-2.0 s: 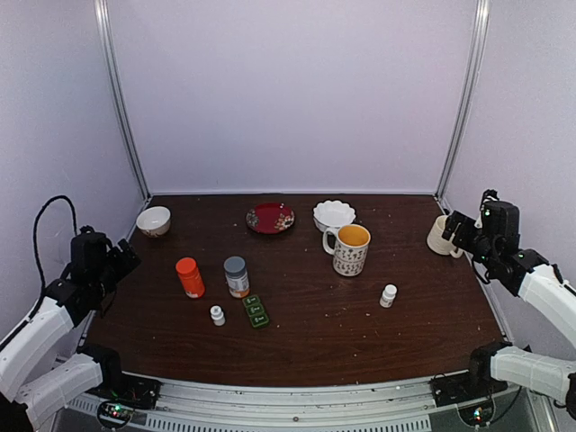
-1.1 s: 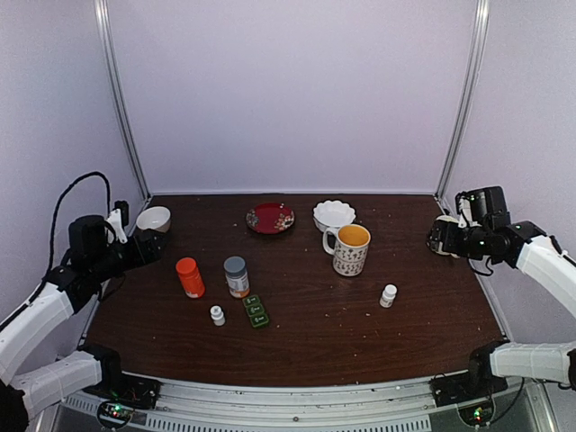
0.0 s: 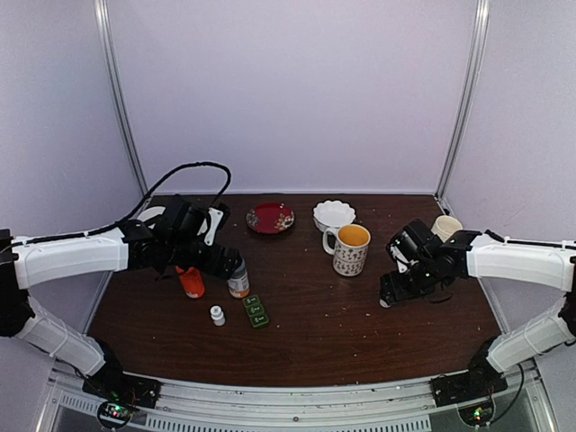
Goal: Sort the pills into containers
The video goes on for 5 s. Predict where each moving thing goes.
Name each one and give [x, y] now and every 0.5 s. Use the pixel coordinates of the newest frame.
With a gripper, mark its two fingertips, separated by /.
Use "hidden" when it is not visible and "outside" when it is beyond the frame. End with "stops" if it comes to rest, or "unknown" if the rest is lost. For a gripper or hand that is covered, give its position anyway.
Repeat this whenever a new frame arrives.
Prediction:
grey-capped supplement bottle: [237, 277] [237, 277] [236, 274] [242, 259] [245, 251] [246, 247] stops
green pill organizer: [256, 311] [256, 311] [256, 311] [256, 311] [256, 311] [256, 311] [256, 311] [256, 311] [265, 300] [290, 262] [313, 221]
left gripper: [229, 278]/[241, 262] [238, 278]/[249, 264] [235, 276]/[245, 265] [240, 254]/[249, 240] [238, 233]/[247, 211] [232, 229]/[240, 204] [223, 239]/[229, 214] [210, 240]/[215, 213] [217, 241]/[224, 218] [242, 235]/[249, 221] [278, 212]/[277, 206]
right gripper: [383, 302]/[382, 281] [383, 299]/[379, 277] [383, 295]/[378, 273] [362, 296]/[355, 273] [320, 298]/[311, 275] [288, 306]/[277, 282] [262, 318]/[250, 294] [249, 327]/[239, 306] [264, 321]/[255, 305] [290, 287]/[283, 275] [310, 243]/[307, 238]

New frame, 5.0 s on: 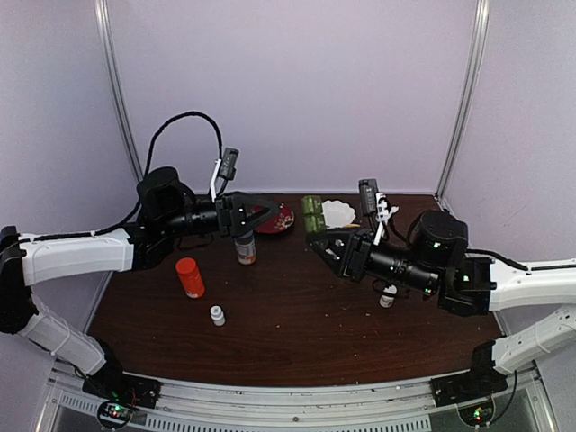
green pill organizer: [314, 220] [302, 225] [294, 227] stops
left gripper: [278, 212]/[276, 206] [284, 213]/[282, 208] [287, 214]/[285, 210] [288, 213]/[286, 209] [290, 216]/[288, 212] [289, 216]/[287, 212] [287, 213]/[285, 210] [287, 213]/[286, 209] [286, 222]/[284, 218] [286, 231]/[284, 227] [288, 234]/[286, 230]
right gripper: [311, 243]/[308, 238] [299, 248]/[297, 243] [291, 251]/[289, 245] [290, 248]/[289, 242] [291, 247]/[289, 241] [289, 249]/[287, 243] stops

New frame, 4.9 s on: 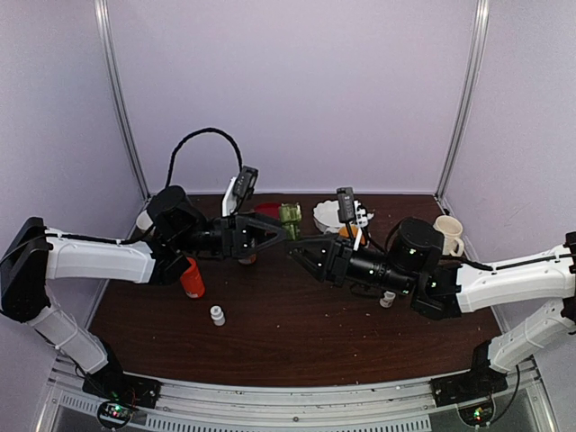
green pill organizer: [292, 227] [306, 228] [306, 233] [304, 239] [305, 246] [304, 248] [305, 249] [304, 251] [306, 252] stops
left gripper: [287, 234]/[285, 230] [292, 232]/[290, 227] [291, 232]/[294, 225] [292, 238]/[300, 233] [302, 235]/[301, 230] [305, 233]/[303, 229] [304, 234]/[303, 230] [304, 234]/[302, 230] [304, 235]/[302, 231] [305, 232]/[303, 228] [307, 231]/[305, 227]
right gripper: [291, 252]/[289, 247] [290, 253]/[286, 247] [289, 257]/[285, 250] [283, 260]/[281, 254] [282, 265]/[281, 260] [282, 267]/[281, 262] [282, 266]/[283, 259] [302, 264]/[300, 258] [319, 261]/[317, 256] stops

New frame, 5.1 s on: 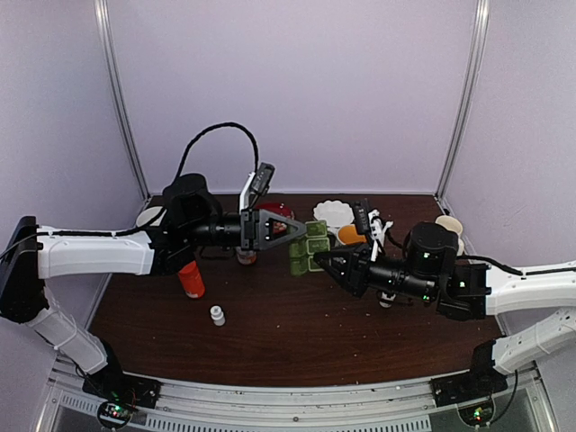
green pill organizer: [309, 248] [308, 262] [305, 305] [309, 329] stops
left gripper: [307, 230]/[305, 227] [300, 238]/[298, 234] [281, 255]/[278, 250] [275, 267]/[273, 263] [267, 262]/[266, 257] [278, 275]/[272, 230] [299, 296]/[301, 236] [310, 304]/[319, 246] stops
right gripper: [316, 260]/[314, 256] [318, 271]/[316, 266] [317, 305]/[314, 299] [320, 332]/[315, 324] [344, 306]/[332, 295] [370, 304]/[357, 289] [383, 301]/[372, 282] [387, 297]/[377, 277] [388, 297]/[379, 277] [388, 298]/[378, 279] [387, 297]/[380, 284]

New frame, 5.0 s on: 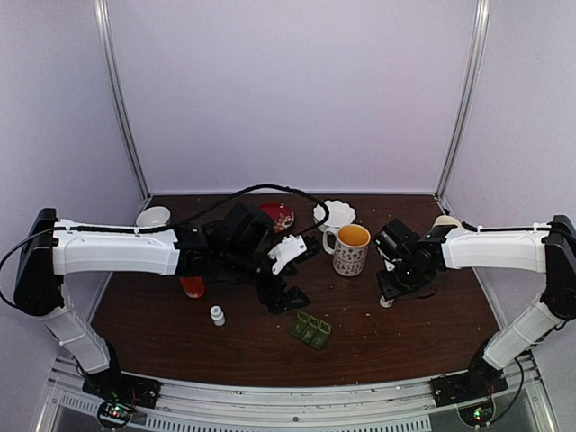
white pill bottle with orange label: [388, 297] [380, 284] [335, 228] [307, 237] [305, 238] [310, 236] [321, 244] [319, 246] [317, 246] [310, 240] [299, 233]
white bottle cap: hidden hidden [347, 222] [321, 231] [320, 231] [326, 229] [339, 241] [338, 244] [337, 245] [331, 238] [317, 230]
left gripper: [311, 302]/[319, 245] [309, 298]/[315, 241] [304, 274]/[285, 220] [306, 262]/[291, 220] [304, 254]/[294, 229] [309, 253]/[301, 233] [313, 256]/[307, 236] [310, 255]/[305, 238] [307, 256]/[303, 238] [299, 251]/[295, 230] [291, 247]/[285, 224]
right gripper: [387, 298]/[381, 284] [384, 284]/[378, 273] [345, 224]/[343, 219] [318, 232]/[317, 227] [317, 232]/[316, 227] [323, 234]/[325, 221] [335, 252]/[335, 228] [334, 256]/[333, 234] [339, 269]/[343, 231] [348, 267]/[362, 209] [339, 231]/[348, 201]

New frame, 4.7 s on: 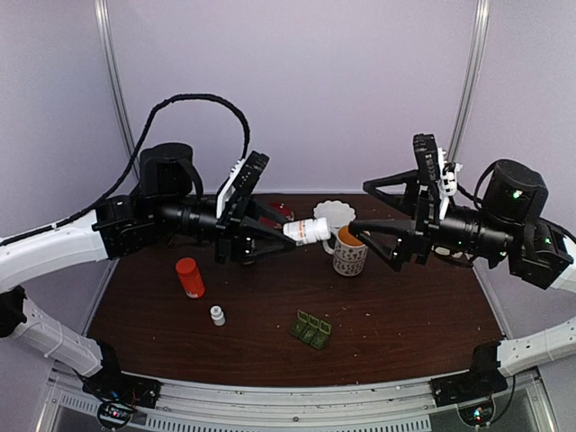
white pill bottle with orange label: [304, 231] [295, 234] [289, 235] [289, 235] [290, 236] [293, 240] [298, 249] [304, 262] [303, 263] [302, 261] [300, 282]
white bottle cap: [323, 229] [312, 231] [305, 232] [306, 232] [307, 233] [311, 236] [317, 248] [323, 262] [339, 259] [358, 252] [357, 259]
left gripper: [295, 245]/[289, 222] [287, 248]/[282, 226] [282, 250]/[278, 227] [283, 250]/[279, 227] [284, 252]/[280, 228] [286, 255]/[282, 231] [290, 263]/[286, 240] [293, 272]/[289, 251] [292, 274]/[288, 253] [291, 274]/[287, 252] [291, 294]/[287, 275]
right gripper: [350, 228]/[364, 186] [330, 234]/[335, 215] [311, 239]/[314, 234] [301, 241]/[307, 235] [301, 239]/[307, 233] [306, 245]/[312, 231] [316, 259]/[316, 236] [325, 271]/[317, 248] [338, 270]/[334, 247] [352, 265]/[354, 241] [351, 269]/[358, 250]

